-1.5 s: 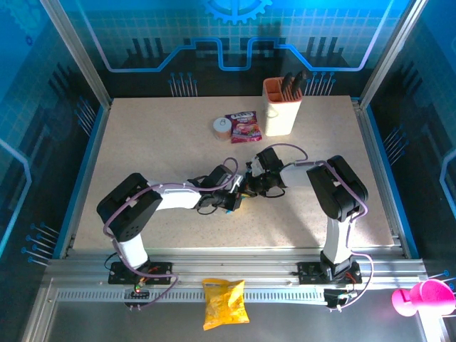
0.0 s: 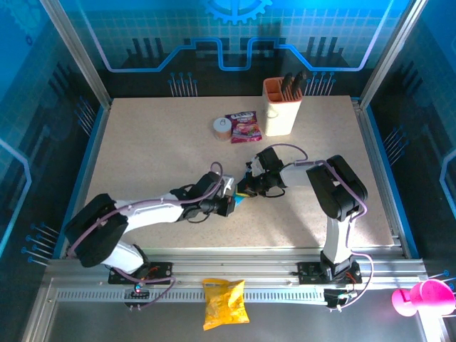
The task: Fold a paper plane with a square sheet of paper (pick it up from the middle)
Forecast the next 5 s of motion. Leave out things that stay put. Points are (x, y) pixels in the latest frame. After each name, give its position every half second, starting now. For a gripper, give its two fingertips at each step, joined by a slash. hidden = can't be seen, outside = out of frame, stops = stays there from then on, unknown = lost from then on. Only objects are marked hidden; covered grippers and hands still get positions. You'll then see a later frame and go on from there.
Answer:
blue paper plane: (243, 194) (243, 193) (244, 192) (258, 180) (264, 174) (248, 186) (237, 194) (236, 194) (242, 194) (247, 193) (249, 192)
robot's right gripper: (239, 196)/(239, 196) (239, 196)/(239, 196) (241, 192)/(242, 192) (248, 183)/(252, 187) (263, 172)/(267, 176) (239, 186)/(243, 187) (233, 197)/(233, 197) (233, 197)/(236, 198) (244, 190)/(247, 192) (250, 185)/(257, 190) (262, 182)/(269, 188)

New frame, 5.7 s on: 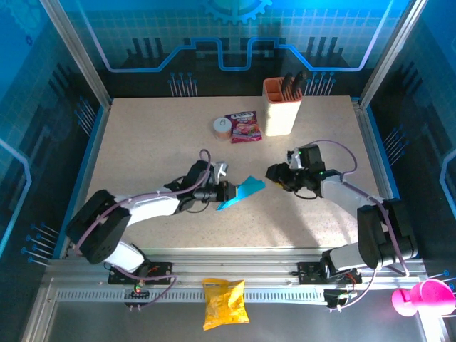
blue paper plane: (242, 192) (242, 192) (243, 193) (246, 196) (244, 191) (227, 185) (221, 192) (222, 193) (219, 190) stops
robot's left gripper: (234, 191)/(236, 191) (219, 176)/(226, 175) (225, 188)/(232, 187) (237, 199)/(243, 199) (243, 199)/(243, 199) (221, 188)/(221, 188) (212, 193)/(221, 195) (211, 194)/(222, 197) (217, 178)/(232, 181) (191, 157)/(218, 157) (140, 165)/(166, 162)
robot's right gripper: (266, 176)/(273, 181) (259, 198)/(259, 198) (255, 200)/(255, 200) (255, 201)/(255, 201) (254, 200)/(254, 200) (257, 197)/(257, 197) (260, 199)/(260, 199) (260, 199)/(260, 199) (257, 190)/(261, 191) (268, 170)/(289, 174) (308, 168)/(333, 170)

